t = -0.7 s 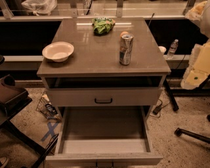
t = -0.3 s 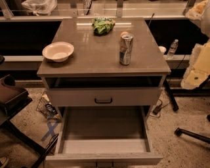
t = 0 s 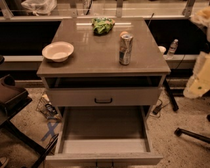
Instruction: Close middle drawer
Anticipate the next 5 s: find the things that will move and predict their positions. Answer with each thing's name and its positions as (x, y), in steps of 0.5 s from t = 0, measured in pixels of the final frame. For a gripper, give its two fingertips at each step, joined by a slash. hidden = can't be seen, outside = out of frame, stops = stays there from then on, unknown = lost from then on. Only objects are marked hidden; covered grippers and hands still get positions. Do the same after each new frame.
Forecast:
robot gripper: (191, 19)/(186, 95) (197, 48)/(184, 123) (193, 79)/(177, 146) (185, 87)/(171, 149) (178, 105)/(163, 156) (168, 132)/(156, 163) (158, 152)/(153, 164) (153, 161)/(152, 163) (152, 160)/(151, 163) (149, 159)/(148, 162) (146, 160)/(146, 163)

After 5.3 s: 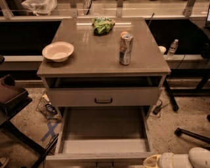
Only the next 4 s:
grey middle drawer: (104, 138) (104, 135) (104, 130) (104, 125) (104, 121) (104, 118) (104, 117) stops
robot gripper: (144, 161)/(144, 163) (140, 156)/(140, 158) (135, 148)/(134, 151) (127, 140)/(127, 142) (123, 133)/(122, 136) (120, 129)/(120, 132) (119, 129)/(119, 132) (119, 128)/(118, 131) (118, 126)/(116, 137)

